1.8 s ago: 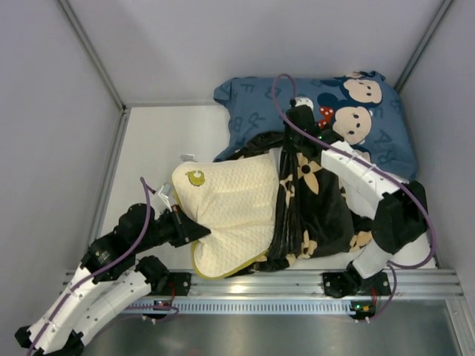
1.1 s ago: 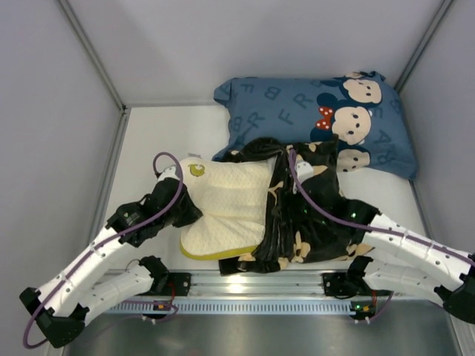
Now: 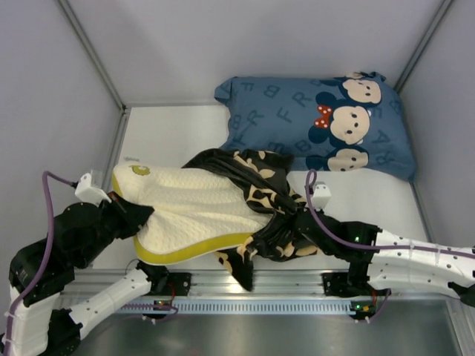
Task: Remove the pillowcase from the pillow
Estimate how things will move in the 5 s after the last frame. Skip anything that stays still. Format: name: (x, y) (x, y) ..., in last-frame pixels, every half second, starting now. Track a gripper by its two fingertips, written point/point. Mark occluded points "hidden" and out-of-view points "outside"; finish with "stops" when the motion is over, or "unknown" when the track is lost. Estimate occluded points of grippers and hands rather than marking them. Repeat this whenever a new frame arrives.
cream pillow with yellow edge: (199, 212) (192, 215) (207, 216) (227, 218) (235, 220) (233, 231) (233, 231) (237, 232) (244, 233) (242, 238) (241, 241)
black floral pillowcase: (263, 208) (256, 208) (263, 208) (277, 204) (285, 195) (286, 195) (286, 195) (288, 195) (293, 196) (284, 199) (283, 201)
robot's left gripper: (151, 208)/(151, 208) (145, 215)/(145, 215) (157, 222)/(157, 222) (213, 230)/(213, 230) (208, 226)/(227, 227) (185, 207)/(209, 203) (188, 203)/(215, 198) (195, 205)/(220, 203) (223, 213)/(223, 213) (221, 215)/(221, 215) (220, 219)/(220, 219)
robot's right gripper: (289, 219)/(289, 219) (275, 230)/(275, 230) (248, 238)/(262, 226) (247, 208)/(263, 199) (254, 212)/(269, 205) (258, 220)/(273, 212) (264, 223)/(278, 216) (266, 224)/(280, 215) (258, 215)/(273, 206) (225, 164)/(239, 154) (235, 173)/(242, 167)

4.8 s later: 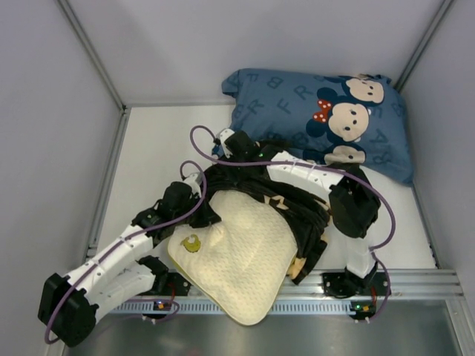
cream pillow with yellow edge: (242, 241) (238, 240) (233, 239) (234, 219) (231, 201) (230, 197) stops
black floral pillowcase: (282, 202) (284, 199) (295, 203) (306, 215) (303, 213) (300, 212) stops
robot's left gripper: (221, 219)/(221, 219) (219, 216)/(219, 216) (212, 218)/(212, 218) (225, 188)/(225, 188) (198, 154)/(224, 146) (193, 215)/(210, 203) (214, 220)/(236, 214) (210, 233)/(231, 221) (226, 243)/(240, 223) (217, 243)/(226, 223) (217, 226)/(217, 226)
robot's right gripper: (232, 176)/(242, 167) (245, 164)/(245, 164) (276, 147)/(276, 147) (292, 164)/(293, 164) (294, 156)/(314, 157) (269, 198)/(284, 192) (275, 213)/(290, 206) (282, 215)/(297, 208) (282, 216)/(297, 210) (279, 220)/(293, 214) (265, 244)/(279, 235)

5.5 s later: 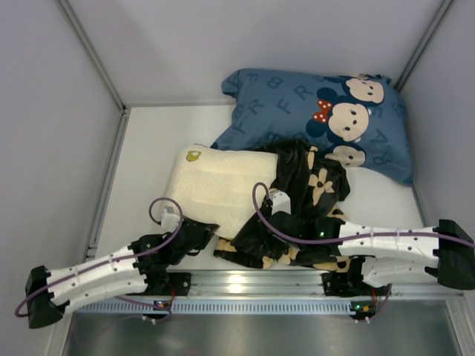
cream pillow with yellow edge: (232, 195) (230, 194) (223, 194) (214, 197) (208, 200) (205, 204) (206, 211) (206, 218) (199, 219) (193, 215) (190, 211)
black floral pillowcase: (298, 211) (298, 210) (295, 208) (289, 208) (289, 210) (302, 210) (315, 212) (333, 214) (361, 215) (369, 219) (363, 225)
robot's left gripper: (217, 226)/(217, 226) (217, 225)/(217, 225) (201, 219)/(201, 219) (184, 223)/(184, 222) (174, 223)/(174, 223) (167, 223)/(167, 223) (160, 222)/(160, 222) (156, 221)/(156, 221) (153, 220)/(153, 220) stops
robot's right gripper: (262, 241)/(275, 235) (275, 230)/(275, 230) (297, 218)/(297, 218) (307, 211)/(307, 211) (317, 207)/(317, 207) (333, 203)/(333, 203) (348, 199)/(348, 199) (382, 184)/(382, 184) (440, 177)/(440, 177) outside (338, 191)/(340, 191)

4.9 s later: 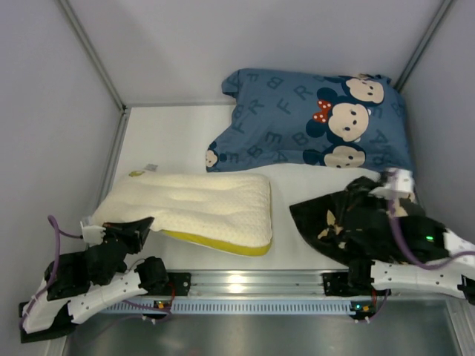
cream pillow with yellow edge: (190, 211) (190, 211) (190, 212) (176, 213) (157, 213) (157, 211) (158, 210) (159, 204) (164, 184) (169, 166) (165, 159)
robot's left gripper: (151, 219)/(151, 219) (151, 219)/(151, 219) (148, 225)/(156, 205) (157, 223)/(170, 203) (156, 225)/(166, 207) (181, 214)/(182, 213) (203, 217)/(203, 217) (203, 216)/(203, 216) (175, 208)/(175, 208) (155, 198)/(155, 198) (155, 188)/(159, 184)
robot's right gripper: (355, 185)/(355, 185) (296, 198)/(327, 195) (250, 220)/(268, 208) (229, 256)/(232, 253) (177, 253)/(179, 252) (210, 169)/(216, 168) (229, 188)/(229, 188) (220, 211)/(220, 211) (192, 216)/(192, 216) (169, 219)/(169, 219) (193, 188)/(193, 188)

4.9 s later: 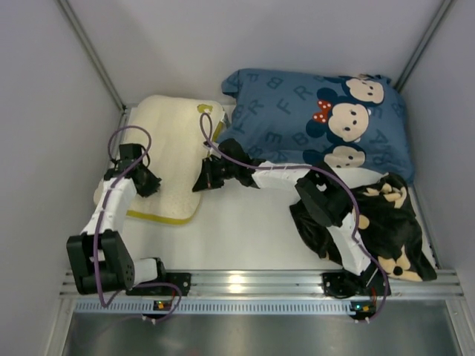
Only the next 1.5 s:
cream pillow with yellow edge: (165, 159) (164, 159) (158, 155) (148, 151)
robot's left gripper: (157, 189)/(158, 188) (164, 185)/(172, 176) (170, 186)/(180, 174) (173, 192)/(184, 180)
robot's right gripper: (192, 191)/(192, 191) (201, 178)/(201, 178) (186, 164)/(186, 164) (203, 159)/(221, 157)

